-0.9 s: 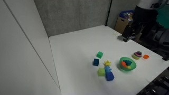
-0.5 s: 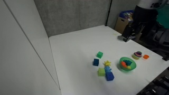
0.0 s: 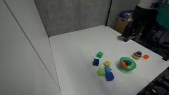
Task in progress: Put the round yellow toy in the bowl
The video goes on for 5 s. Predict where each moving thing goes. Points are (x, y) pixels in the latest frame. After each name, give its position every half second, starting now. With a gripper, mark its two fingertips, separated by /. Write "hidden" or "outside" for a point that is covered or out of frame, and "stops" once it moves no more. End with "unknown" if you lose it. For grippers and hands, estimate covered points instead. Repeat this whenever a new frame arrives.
yellow spiky round toy: (107, 63) (107, 63) (107, 63) (107, 63) (107, 63) (107, 63) (107, 63) (107, 63) (107, 63) (111, 62) (118, 61)
gripper: (137, 33)/(126, 40) (134, 36)/(124, 42) (124, 42)/(116, 47) (118, 51)/(111, 55) (115, 59)/(109, 64) (115, 59)/(108, 64) (113, 60)/(108, 64) (110, 62)/(108, 63) (110, 61)/(109, 62) (111, 60)/(110, 60) (118, 57)/(117, 57)

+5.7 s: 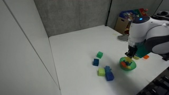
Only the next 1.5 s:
yellow spiky round toy: (128, 59) (129, 66) stops
gripper: (133, 56)/(131, 57) (138, 58)/(131, 62) (138, 56)/(129, 60) (143, 52)/(135, 55)

